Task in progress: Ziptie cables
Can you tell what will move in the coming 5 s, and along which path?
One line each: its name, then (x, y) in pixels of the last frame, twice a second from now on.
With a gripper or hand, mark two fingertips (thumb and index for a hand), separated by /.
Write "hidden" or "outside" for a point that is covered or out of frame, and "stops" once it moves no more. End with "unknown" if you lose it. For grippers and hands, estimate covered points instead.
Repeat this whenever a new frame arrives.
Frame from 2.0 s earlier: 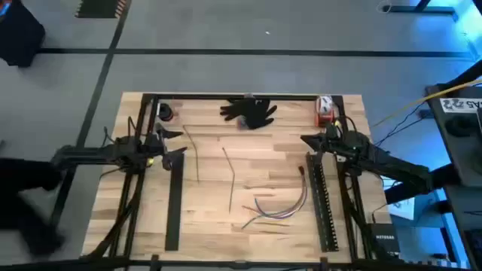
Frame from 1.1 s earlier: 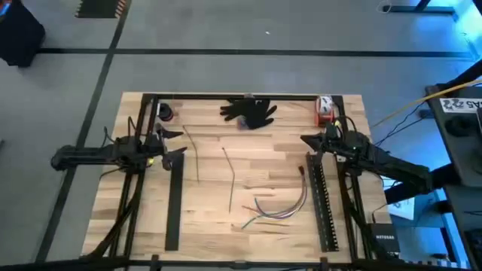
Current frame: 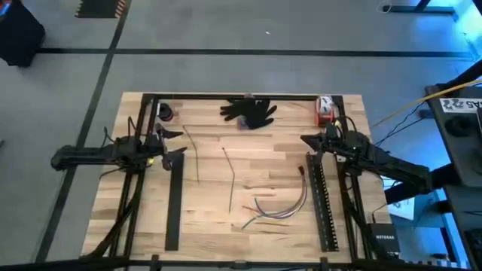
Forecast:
left gripper: (183, 133)/(188, 148) (183, 133)/(188, 148) (177, 124)/(178, 136) (177, 124)/(179, 137) (177, 125)/(179, 137) (178, 126)/(180, 137) (182, 127)/(185, 138) (197, 136)/(204, 145) (208, 146)/(214, 153) (218, 152)/(225, 155) (224, 154)/(228, 156)
right gripper: (300, 136)/(300, 138) (304, 128)/(304, 129) (302, 121)/(301, 123) (279, 117)/(279, 119) (241, 122)/(239, 126) (235, 127)/(234, 132) (242, 123)/(242, 129) (250, 128)/(248, 137) (257, 135)/(256, 145) (260, 135)/(259, 145) (262, 135)/(261, 145)

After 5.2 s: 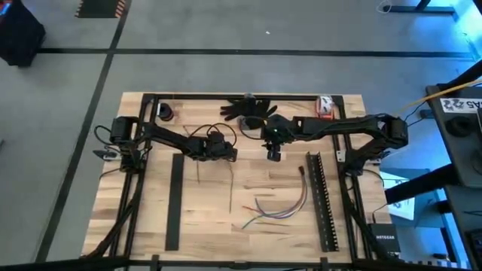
black zip tie: (231, 179) (212, 174) (214, 157) (216, 148) (217, 142) (217, 139) (220, 136) (219, 134) (214, 134) stops
left gripper: (224, 155)/(227, 156) (225, 153)/(227, 155) (230, 129)/(232, 130) (229, 115)/(231, 117) (227, 106)/(228, 108) (227, 103)/(228, 105) (230, 104)/(230, 106) (229, 105)/(230, 106) (223, 99)/(223, 101) (222, 97)/(223, 99) (221, 95)/(222, 96)
right gripper: (263, 135)/(261, 145) (262, 135)/(261, 145) (258, 132)/(258, 142) (241, 135)/(242, 143) (222, 140)/(223, 145) (216, 146)/(217, 149) (213, 148)/(214, 150) (211, 152)/(211, 154) (212, 151)/(213, 154) (212, 148)/(213, 150) (212, 144)/(213, 147)

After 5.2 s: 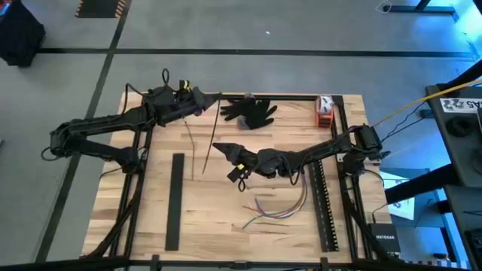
black zip tie: (213, 133) (214, 135) (214, 137) (214, 136) (215, 126) (219, 121) stops
right gripper: (212, 143)/(213, 145) (209, 146)/(210, 149) (207, 149)/(208, 152) (206, 151)/(206, 152) (212, 139)/(212, 141) (223, 131)/(223, 132) stops
human hand: outside outside outside outside (15, 160)/(17, 172) outside outside (46, 66)/(42, 72) (18, 49)/(14, 54) outside outside

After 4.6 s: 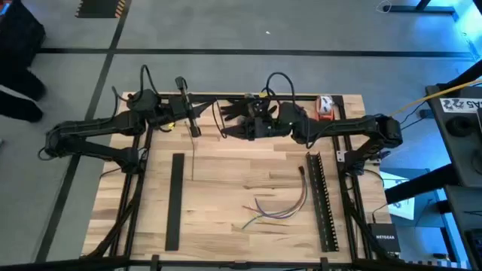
left gripper: (215, 99)/(215, 100) (215, 99)/(215, 101) (216, 100)/(216, 101) (216, 100)/(216, 102) (217, 101)/(217, 103) (217, 102)/(217, 103) (219, 104)/(219, 105) (221, 106)/(221, 108) (221, 104)/(221, 106) (221, 104)/(221, 105) (221, 109)/(221, 111)

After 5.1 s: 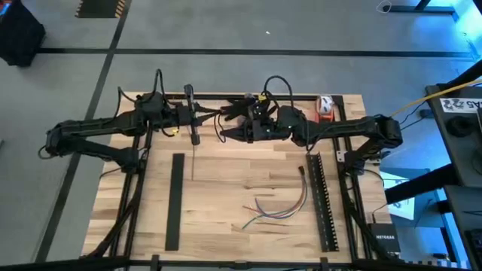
left gripper: (221, 111)/(221, 112) (217, 110)/(217, 111) (221, 111)/(221, 113) (219, 108)/(219, 110) (224, 112)/(224, 114) (225, 116)/(225, 117) (227, 120)/(227, 121) stops
right gripper: (220, 132)/(220, 133) (221, 130)/(221, 132) (221, 128)/(221, 129) (221, 130)/(221, 132) (220, 124)/(221, 126) (220, 119)/(223, 122) (221, 113)/(224, 118) stops

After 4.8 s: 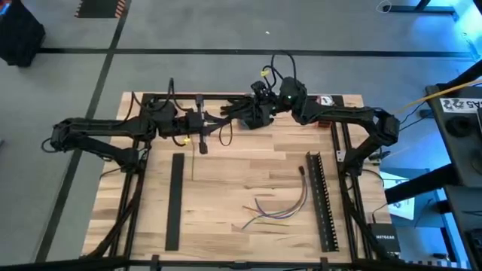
black zip tie: (227, 129) (227, 129) (226, 133) (226, 140) (225, 147) (228, 154) stops
black zip tie: (192, 149) (192, 149) (192, 149) (192, 149) (192, 149) (192, 149) (192, 149) (192, 149) (196, 143) (213, 117) (213, 115)
left gripper: (230, 120)/(230, 122) (231, 120)/(231, 122) (230, 127)/(230, 128) (227, 137)/(229, 138) (225, 148)/(227, 149) (206, 146)/(215, 143) (188, 135)/(198, 131) (185, 134)/(193, 132) (194, 129)/(196, 129) (217, 108)/(218, 110) (213, 100)/(213, 102)
right gripper: (221, 112)/(223, 114) (223, 112)/(225, 115) (228, 114)/(231, 117) (234, 116)/(238, 121) (241, 118)/(246, 124) (242, 119)/(248, 125) (241, 118)/(247, 125) (241, 118)/(246, 124) (241, 117)/(246, 124) (239, 115)/(244, 125) (229, 117)/(233, 126)

